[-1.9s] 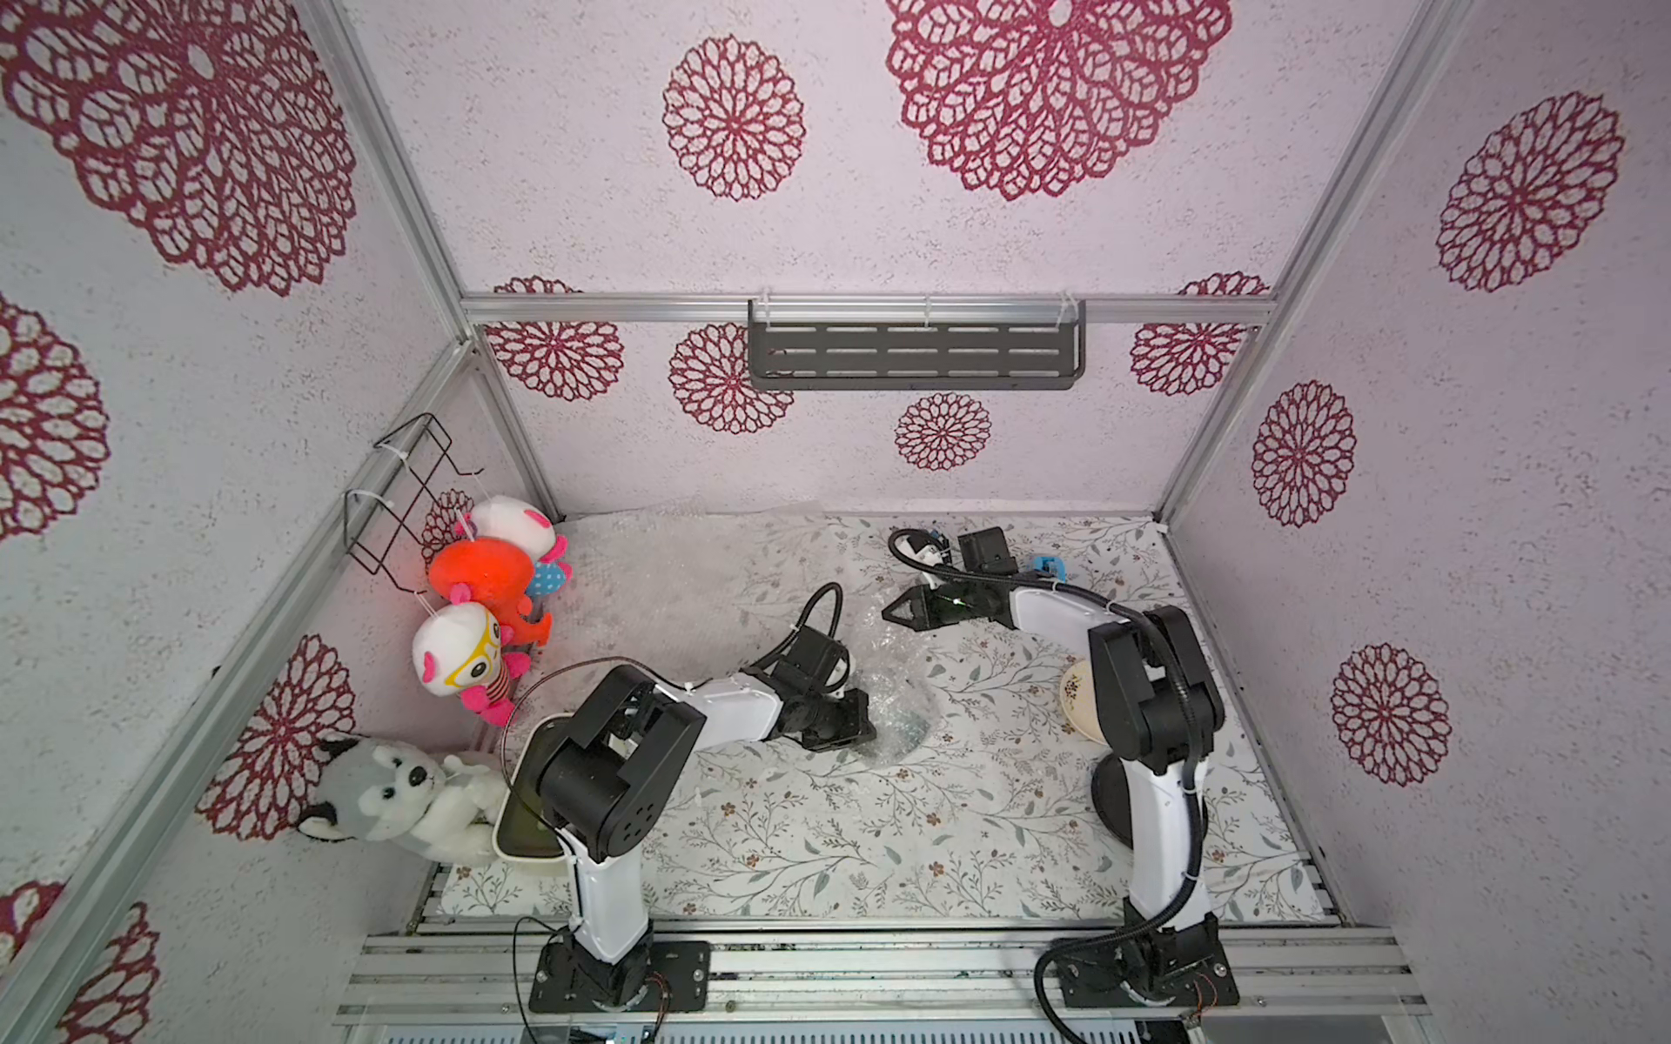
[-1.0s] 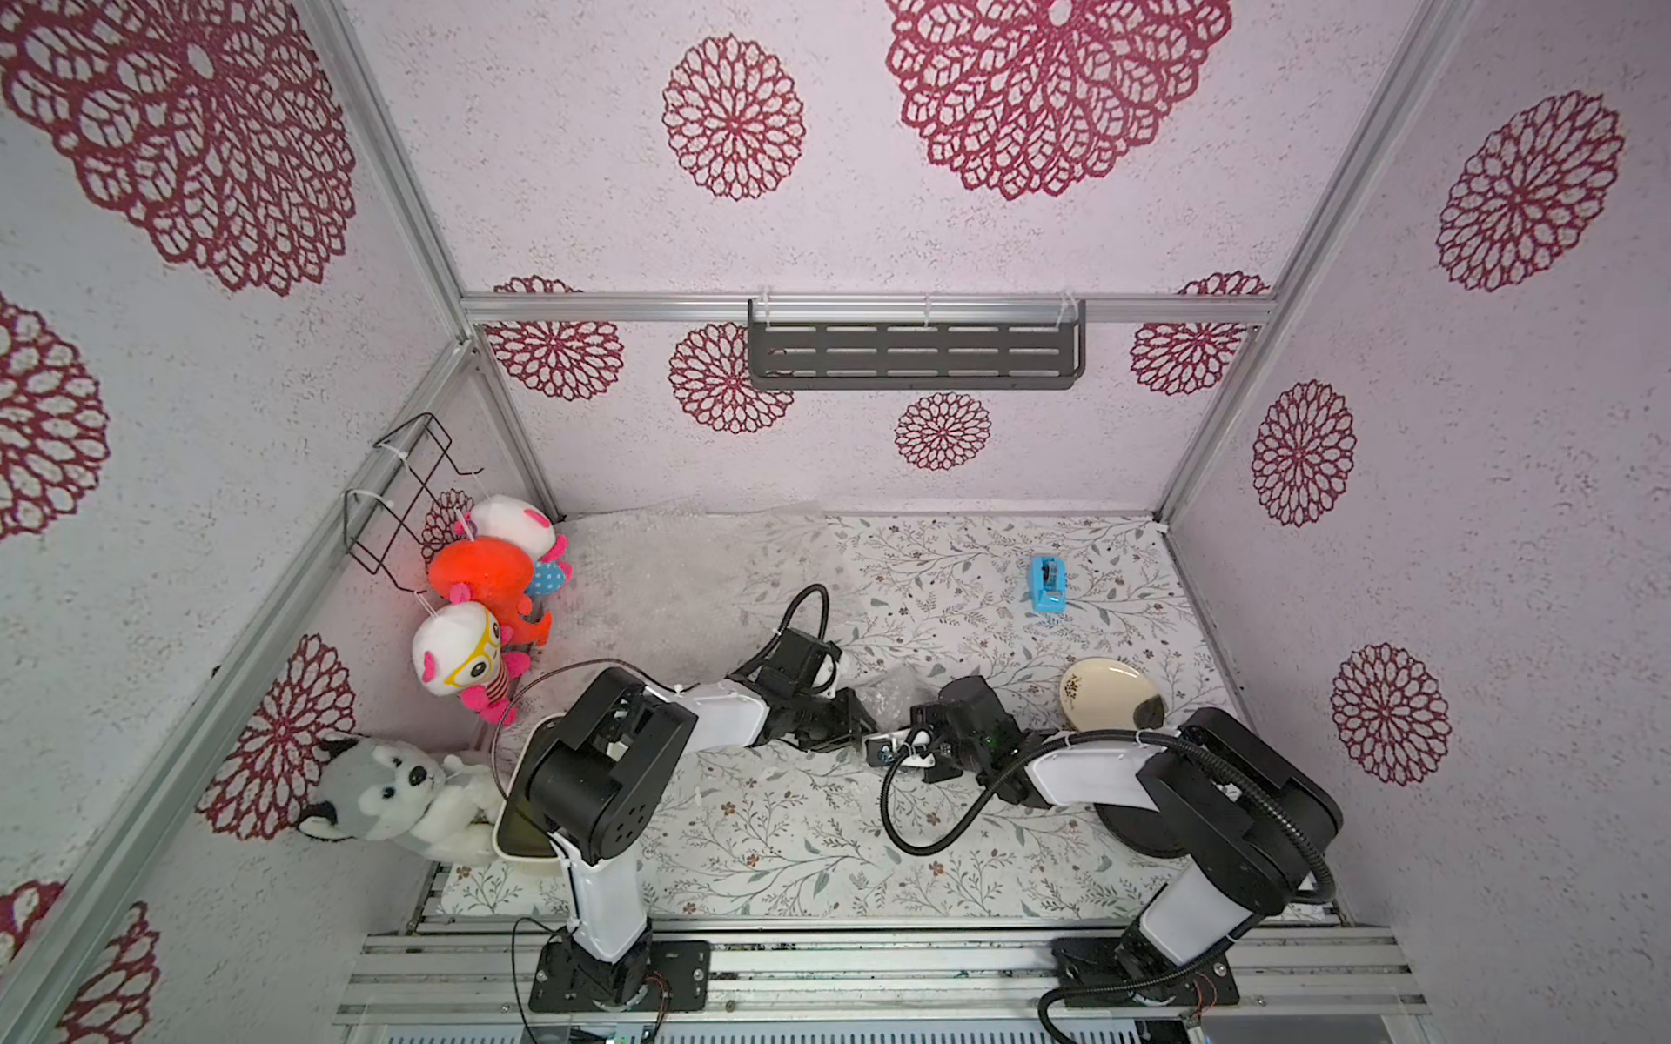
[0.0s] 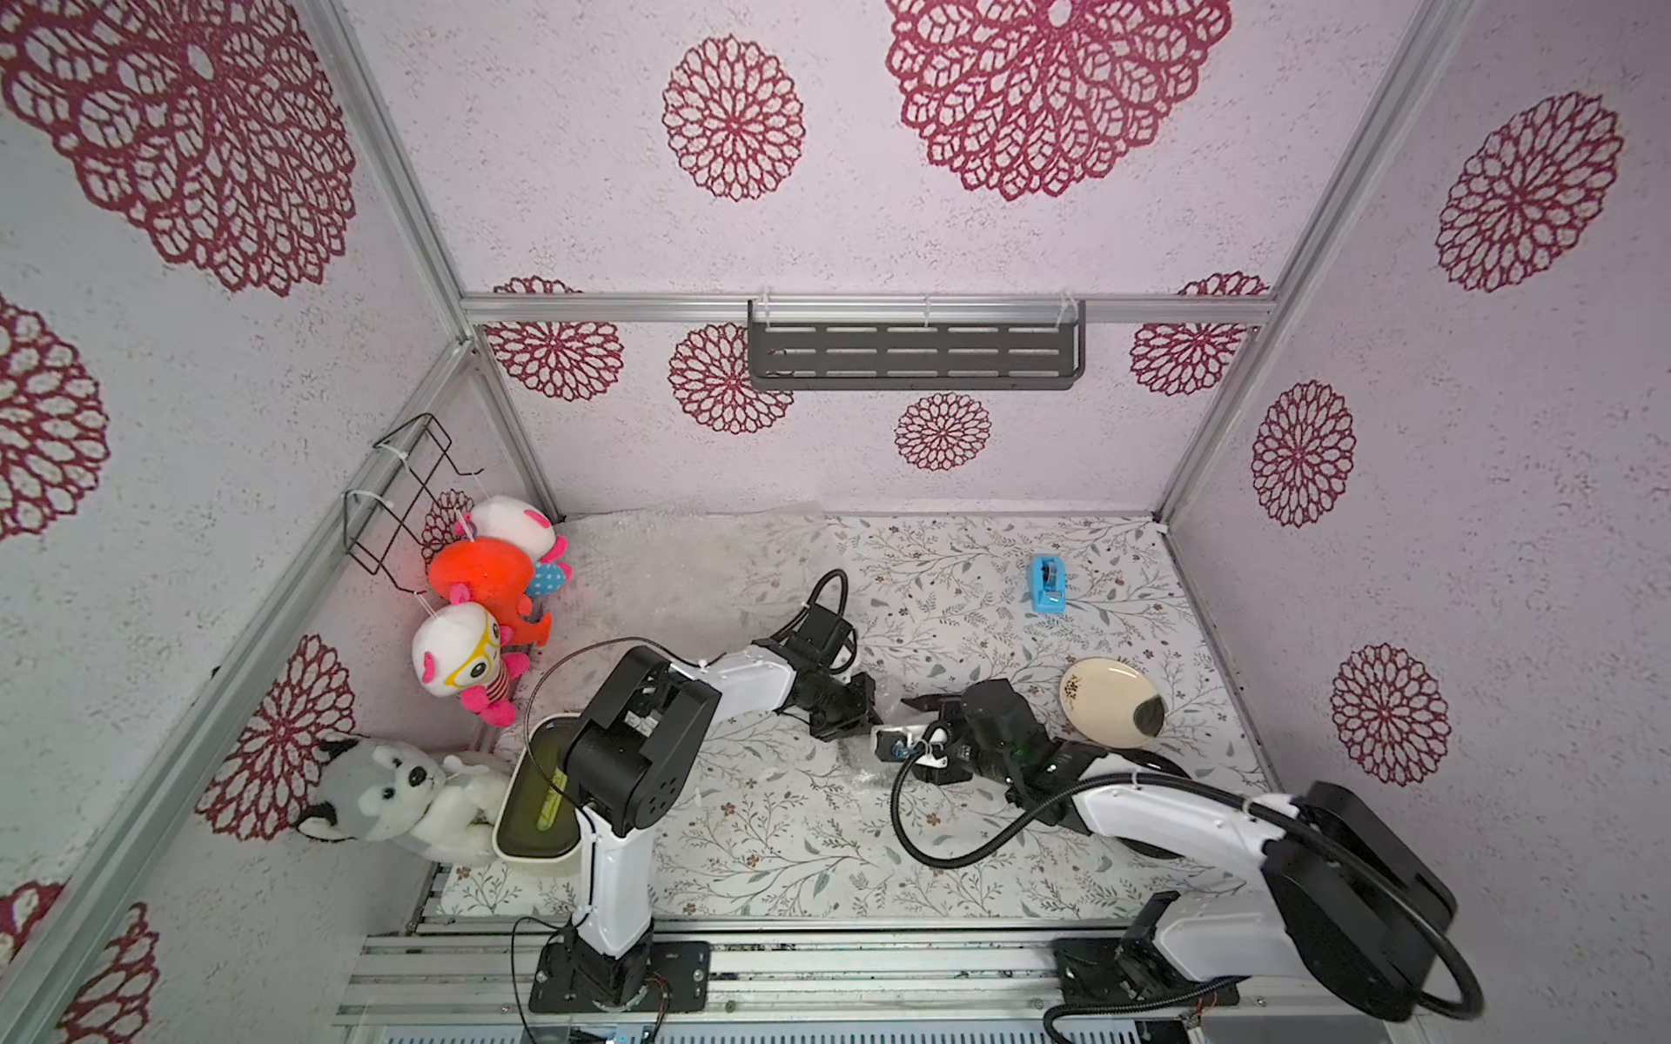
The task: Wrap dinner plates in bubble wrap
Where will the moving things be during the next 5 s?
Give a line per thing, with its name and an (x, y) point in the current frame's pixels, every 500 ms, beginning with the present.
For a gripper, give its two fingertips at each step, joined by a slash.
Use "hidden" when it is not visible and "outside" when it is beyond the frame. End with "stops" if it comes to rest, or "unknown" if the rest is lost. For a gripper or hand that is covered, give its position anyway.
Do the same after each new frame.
robot's left gripper: (880, 730)/(881, 730) (877, 732)/(878, 732) (865, 724)/(866, 723) (867, 715)/(869, 715) (873, 722)/(884, 718) (903, 730)/(910, 729) (903, 749)/(914, 747) (902, 758)/(903, 758) stops
robot's right gripper: (901, 746)/(906, 702) (914, 775)/(921, 770) (922, 737)/(927, 736) (897, 682)/(911, 678) (890, 717)/(896, 717) (894, 722)/(901, 723) (895, 717)/(903, 718) (895, 706)/(914, 711) (1067, 624)/(1100, 636) (1060, 621)/(1084, 630) (1046, 611)/(1063, 619)

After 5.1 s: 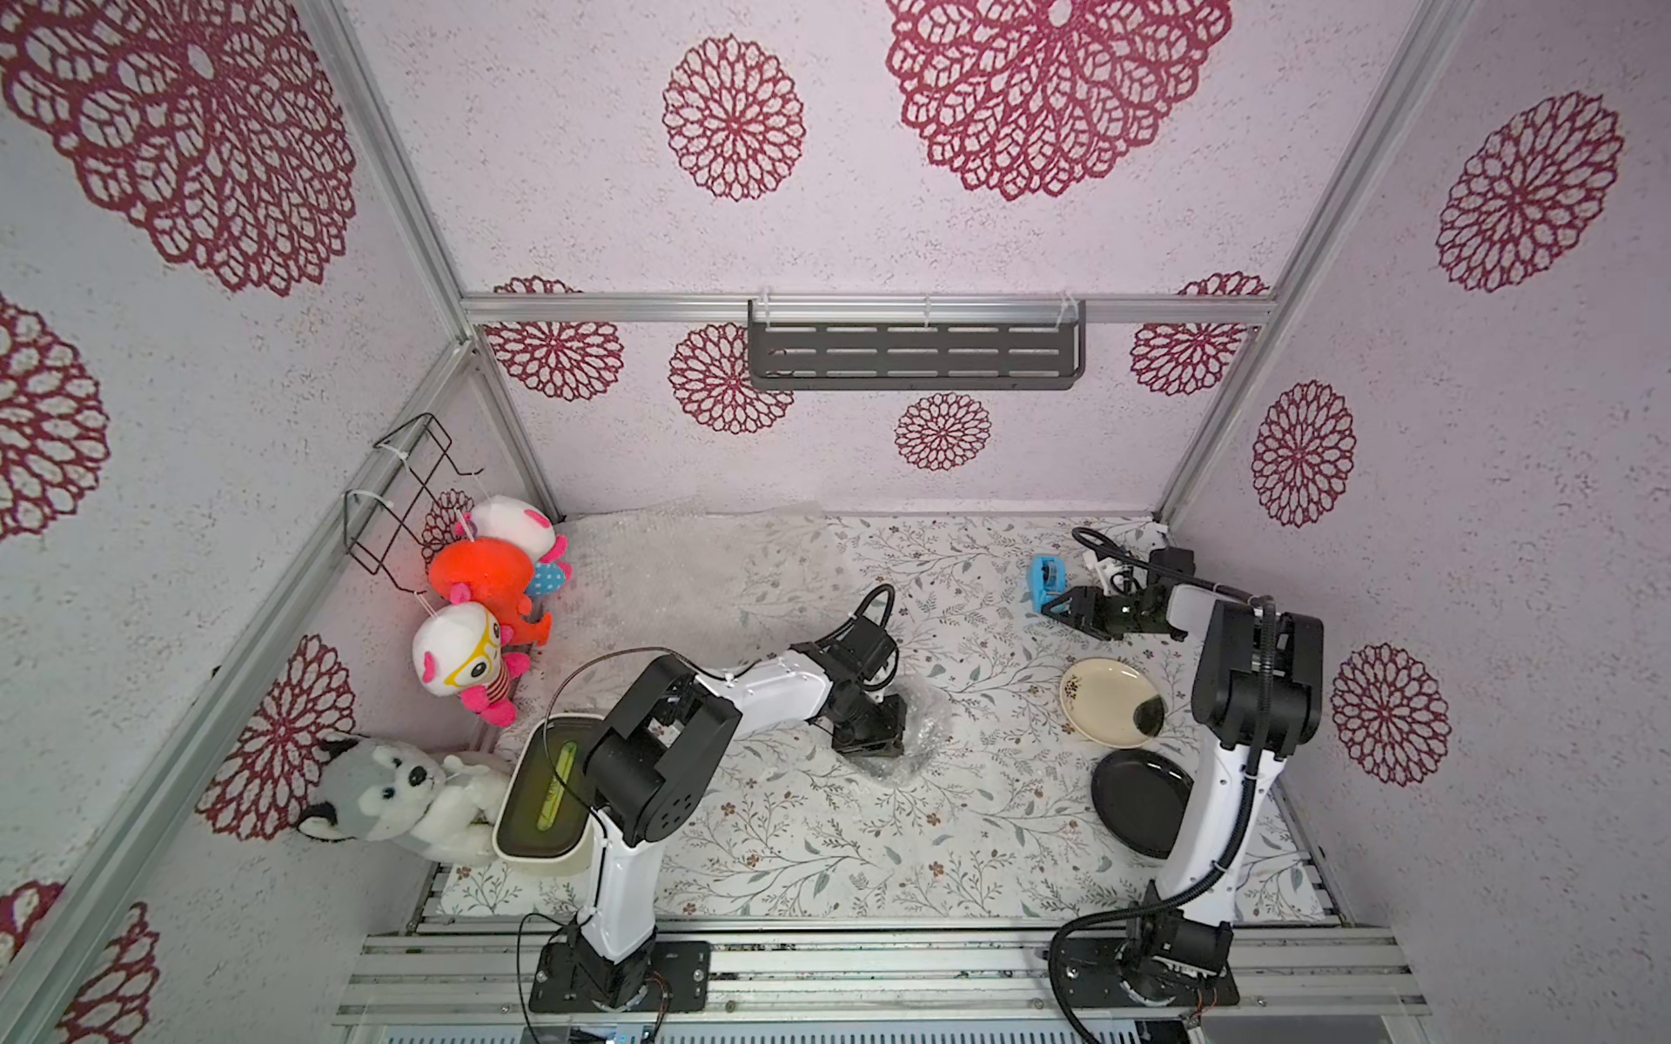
robot's right gripper: (1045, 609)/(1061, 616) (1042, 607)/(1053, 614) (1043, 614)/(1046, 616) (1057, 593)/(1057, 593) (1070, 562)/(1071, 562) (1065, 617)/(1066, 618) (1046, 674)/(1047, 675) (1033, 698)/(1038, 703) (1033, 716)/(1058, 740) (1058, 606)/(1081, 617) (1045, 605)/(1061, 613)

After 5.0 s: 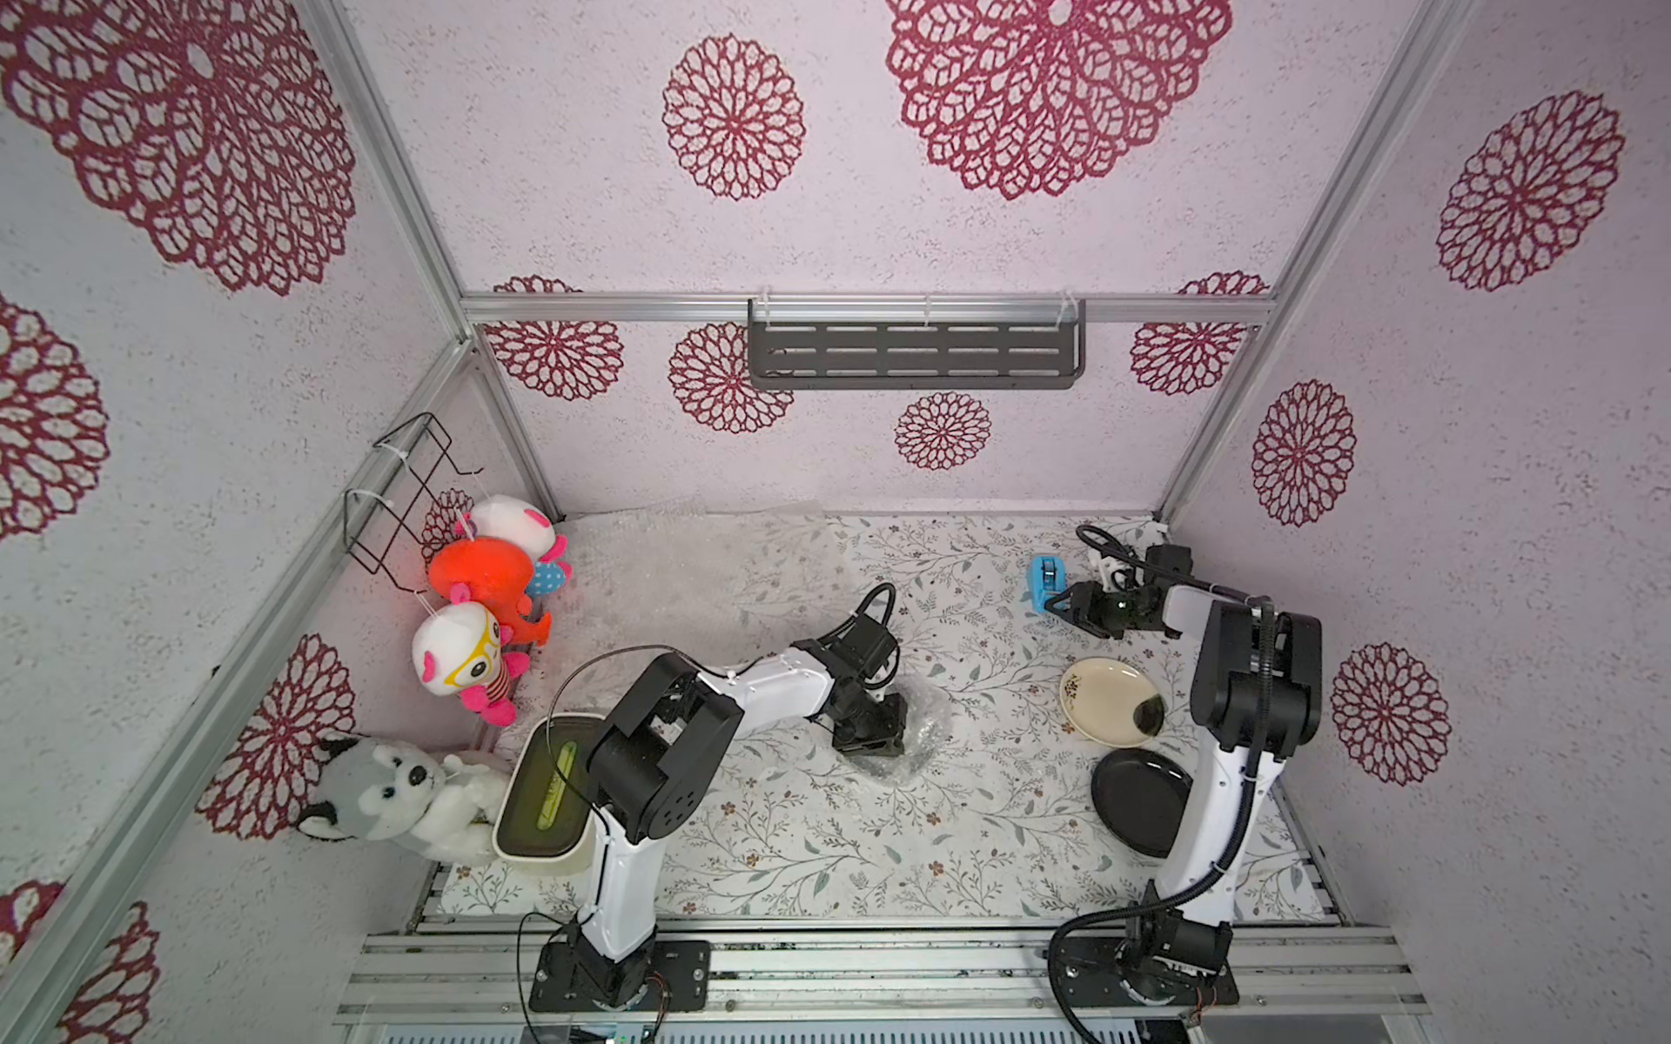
robot's right gripper: (1045, 605)/(1061, 613) (1042, 610)/(1058, 620) (1039, 604)/(1048, 612) (1038, 602)/(1044, 608) (1044, 604)/(1044, 605) (1045, 608)/(1046, 608) (1048, 613)/(1048, 614) (1005, 624)/(1006, 624) (947, 705)/(947, 705) (925, 711)/(925, 711) (937, 735)/(937, 734)

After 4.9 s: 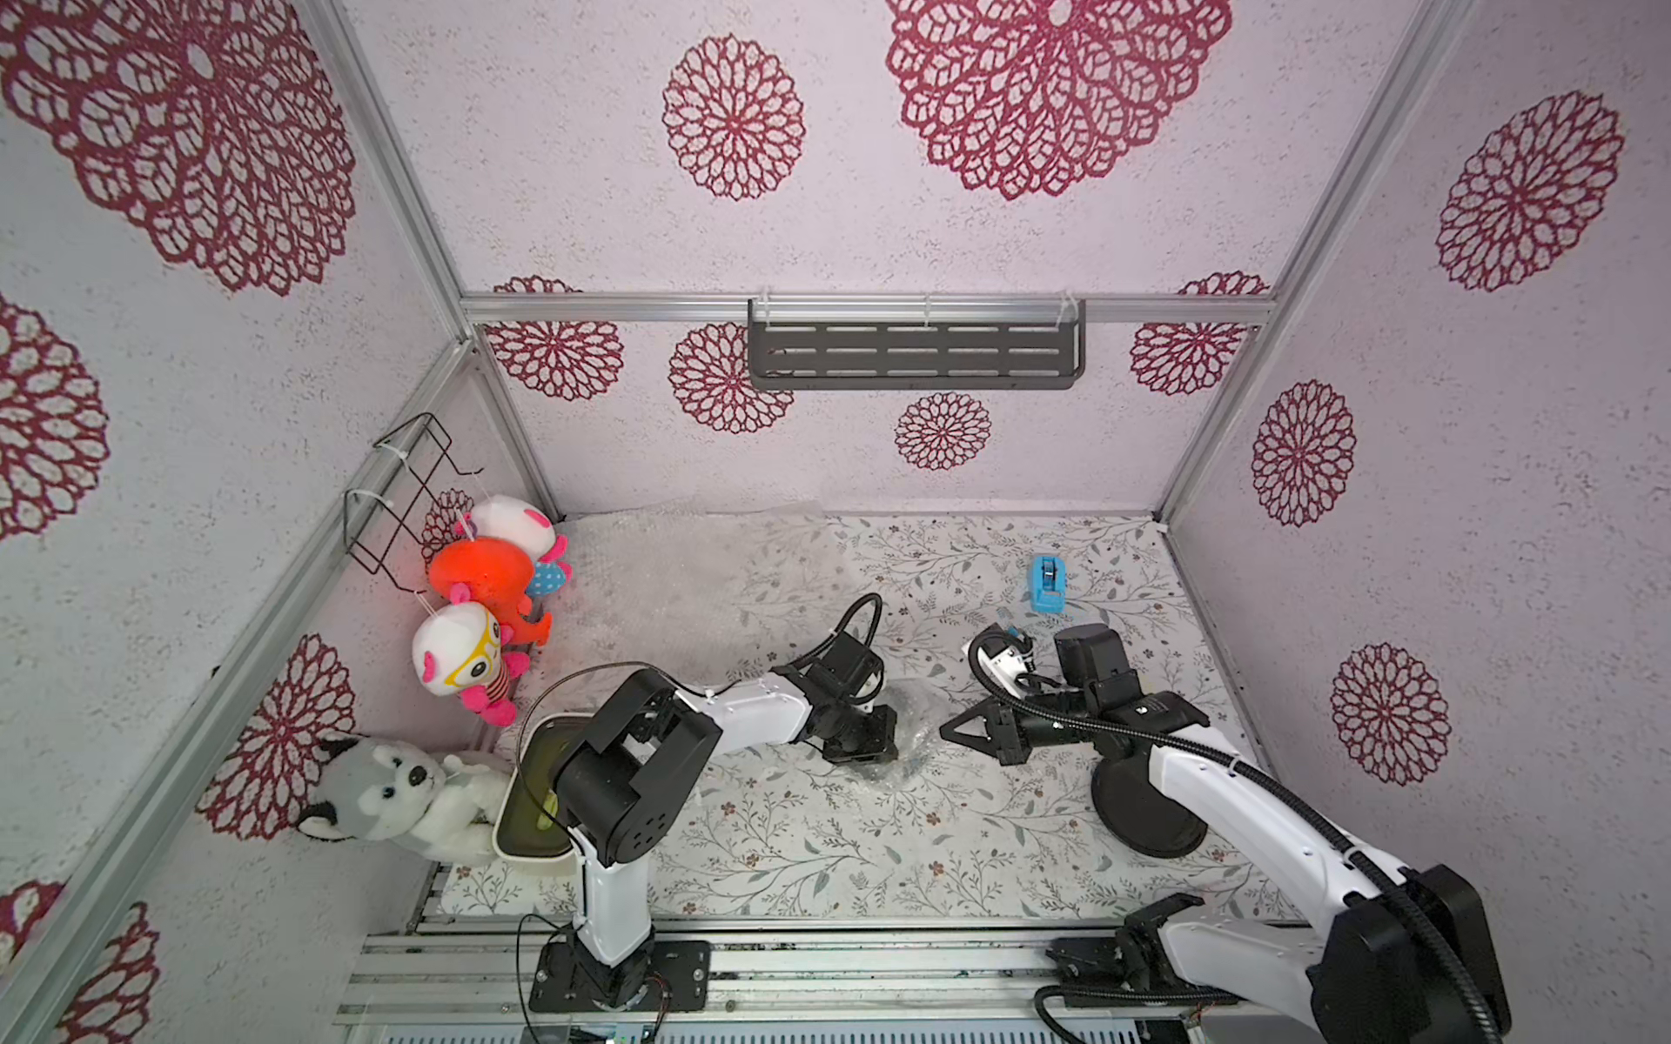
robot's right gripper: (941, 733)/(942, 732) (901, 704)/(901, 703) (881, 698)/(882, 697) (878, 702)/(884, 698) (869, 688)/(882, 672) (871, 685)/(886, 658) (878, 688)/(897, 663) (911, 660)/(916, 656) (941, 698)/(942, 697) (916, 708)/(916, 707) (881, 698)/(882, 698)

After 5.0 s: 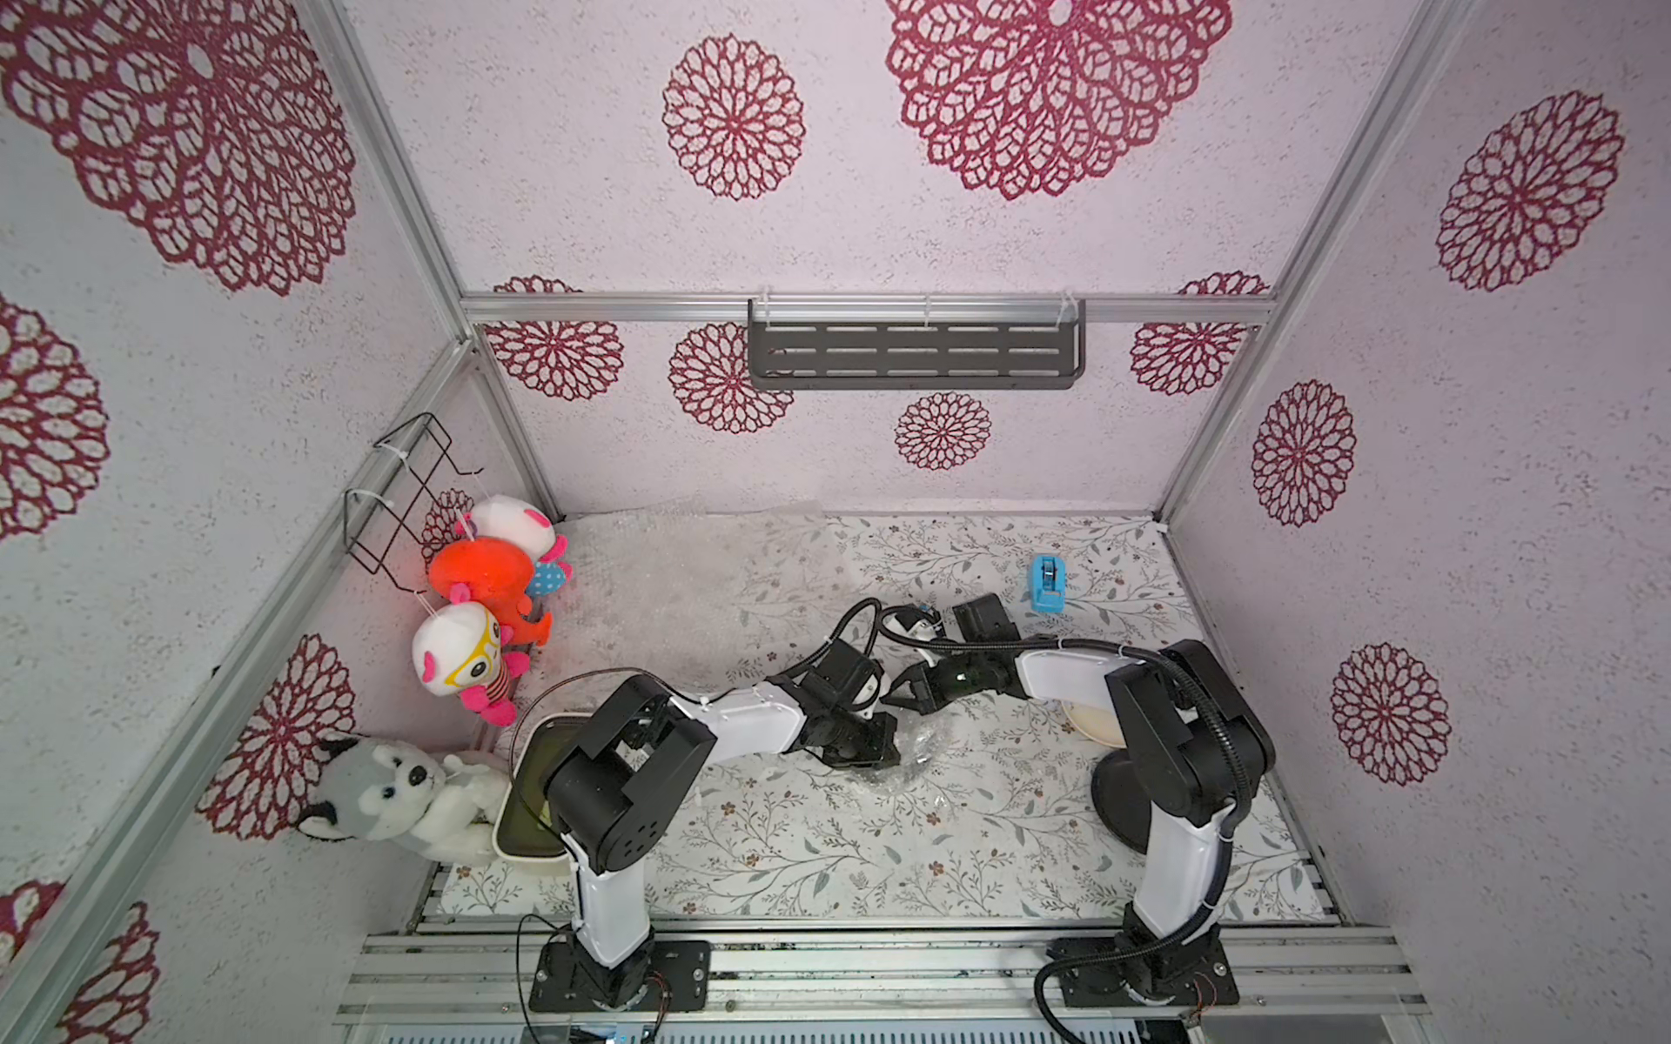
robot's left gripper: (899, 763)/(900, 763) (896, 761)/(903, 761) (925, 740)/(932, 741) (913, 757)/(917, 757) (910, 753)/(913, 753) (911, 754)/(915, 754) (911, 754)/(916, 754) (911, 755)/(917, 755) (907, 757)/(918, 757) (905, 696)/(926, 695) (856, 708)/(874, 702)
robot's right gripper: (881, 698)/(882, 698) (881, 706)/(882, 706) (883, 705)/(884, 705) (884, 706)/(888, 705) (888, 659)/(908, 646) (912, 679)/(913, 678) (903, 694)/(905, 694) (909, 682)/(921, 681) (947, 765)/(953, 764) (938, 756)/(941, 755) (894, 794)/(896, 793)

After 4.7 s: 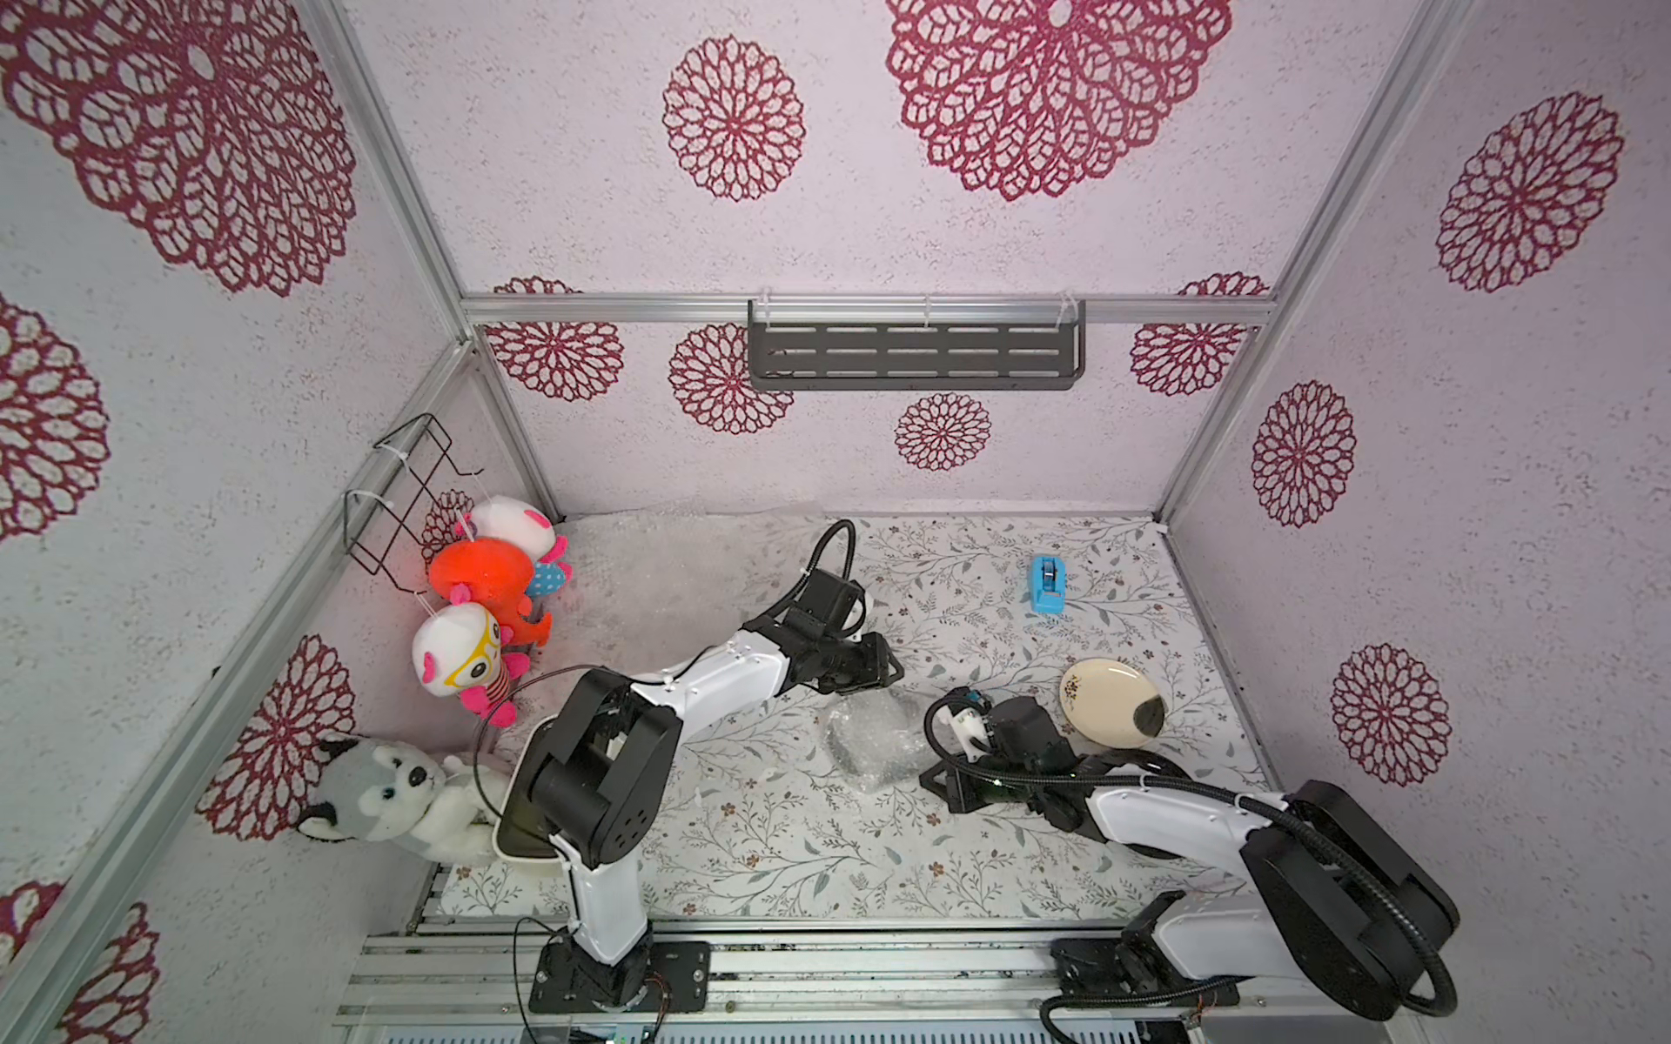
grey-green patterned plate: (880, 739) (879, 736) (878, 733) (877, 731) (877, 725) (907, 611) (918, 552) stops
clear bubble wrap sheet: (880, 739) (879, 736) (878, 733) (877, 731) (877, 725) (907, 611) (918, 552) stops
clear bubble wrap sheet: (684, 595) (684, 595) (684, 595) (684, 595) (684, 595) (712, 595) (738, 591) (783, 655) (834, 698) (846, 712) (850, 722)
cream plate with dark patch: (1112, 702) (1112, 702) (1112, 702) (1112, 702) (1112, 702) (1112, 702) (1112, 702) (1112, 702) (1112, 702) (1119, 679) (1127, 651)
robot's left gripper: (883, 679)/(902, 674) (854, 715)/(871, 709) (856, 716)/(874, 710) (859, 718)/(876, 712) (868, 717)/(886, 710) (731, 604)/(783, 572) (754, 601)/(799, 574) (852, 664)/(903, 648) (942, 690)/(1000, 685) (878, 652)/(933, 644) (927, 695)/(981, 704)
robot's right gripper: (918, 783)/(921, 782) (903, 772)/(905, 771) (933, 743)/(954, 743) (886, 716)/(924, 751) (909, 735)/(913, 739) (961, 604)/(964, 607) (945, 552)/(984, 583) (1078, 599)/(1137, 629) (1151, 709)/(1196, 742) (1154, 701)/(1156, 702) (1153, 675)/(1177, 693)

